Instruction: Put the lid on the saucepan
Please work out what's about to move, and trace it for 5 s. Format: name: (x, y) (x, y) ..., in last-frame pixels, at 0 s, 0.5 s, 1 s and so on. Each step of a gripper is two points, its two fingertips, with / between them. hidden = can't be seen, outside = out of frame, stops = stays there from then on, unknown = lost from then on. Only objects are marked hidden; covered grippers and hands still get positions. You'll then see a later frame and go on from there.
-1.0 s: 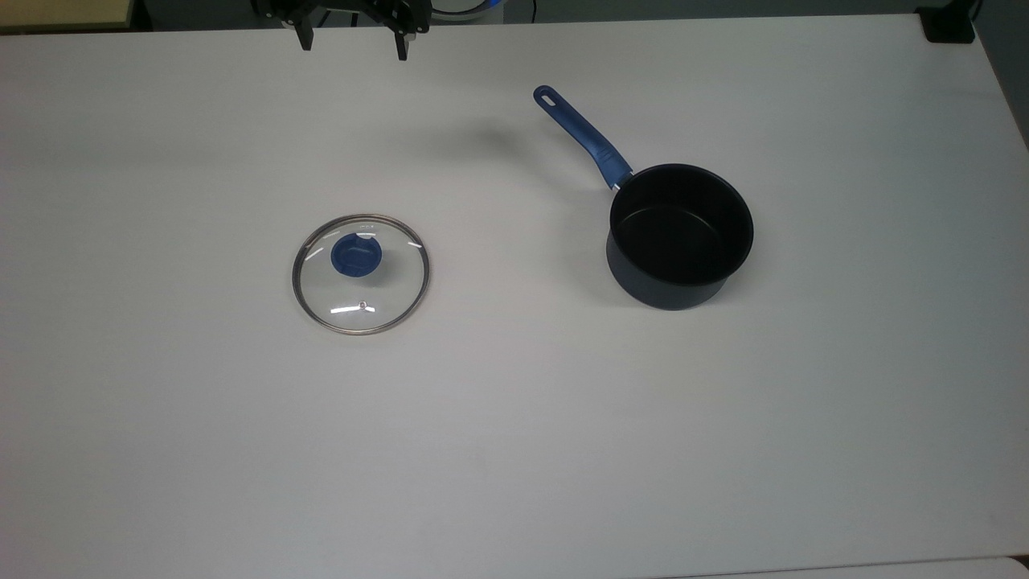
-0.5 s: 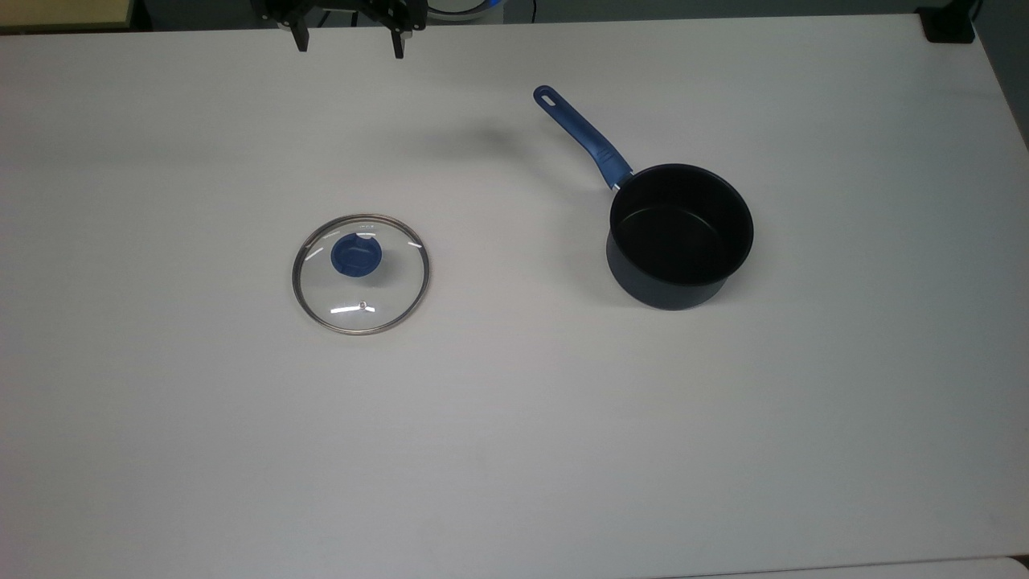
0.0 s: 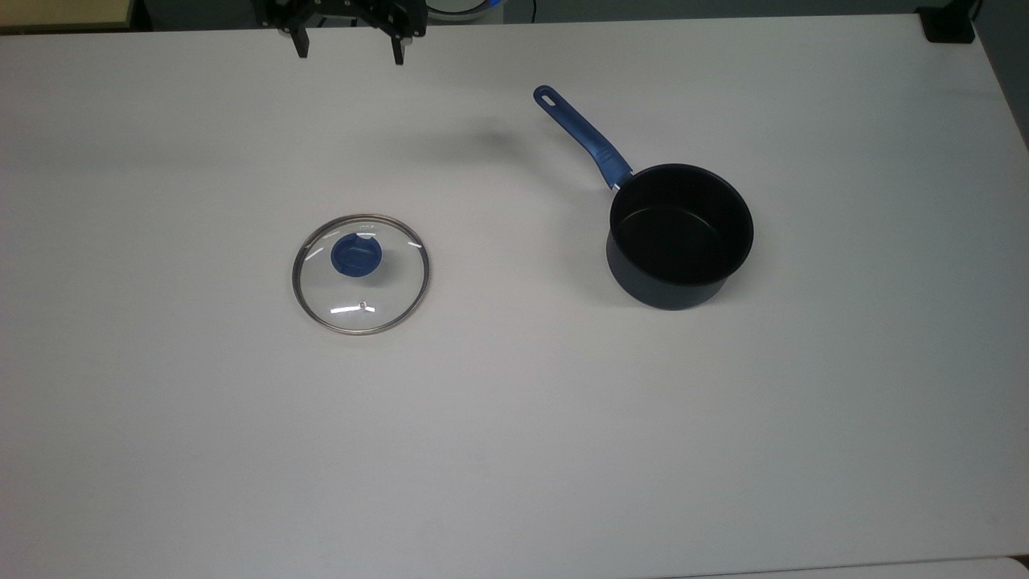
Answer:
glass lid with blue knob: (360, 273) (360, 273) (360, 273) (360, 273) (360, 273) (361, 273) (353, 260) (332, 226) (382, 223) (552, 214) (634, 205)
black robot gripper: (302, 56)/(399, 63) (286, 136)/(378, 145) (285, 208)/(369, 214) (302, 252)/(380, 259) (316, 266)/(391, 274) (323, 267)/(387, 274) (318, 255)/(374, 262) (295, 219)/(355, 227) (345, 210)/(408, 218) (521, 205)/(584, 210) (608, 197)/(668, 203)

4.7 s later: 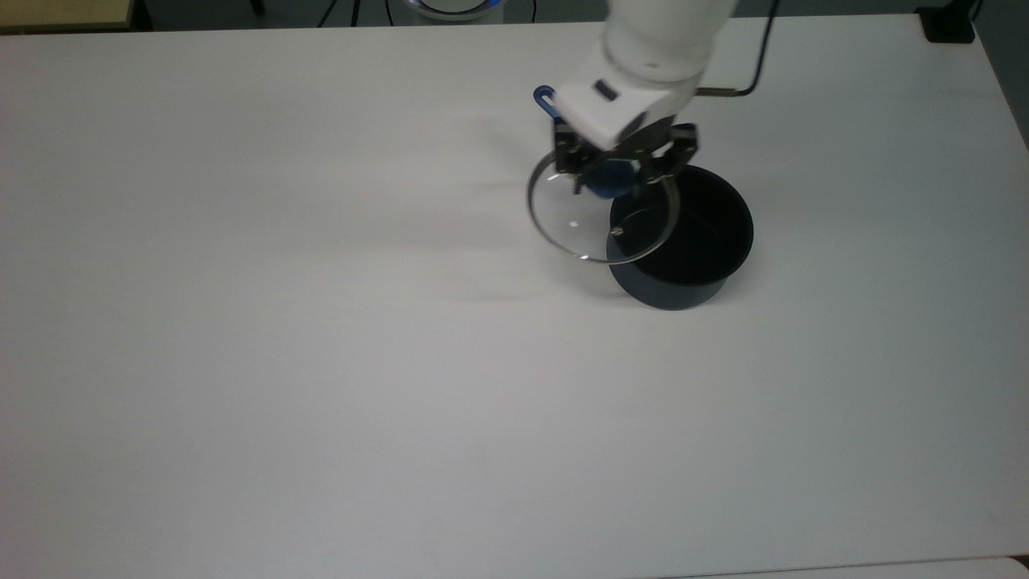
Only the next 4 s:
glass lid with blue knob: (605, 201) (661, 209) (683, 215) (688, 217) stops
black robot gripper: (576, 193)/(637, 198) (636, 201)/(696, 207) (659, 207)/(717, 213) (665, 210)/(723, 217) (663, 216)/(721, 221) (658, 211)/(730, 217) (634, 175)/(721, 181) (532, 99)/(627, 104) (383, 80)/(479, 87)

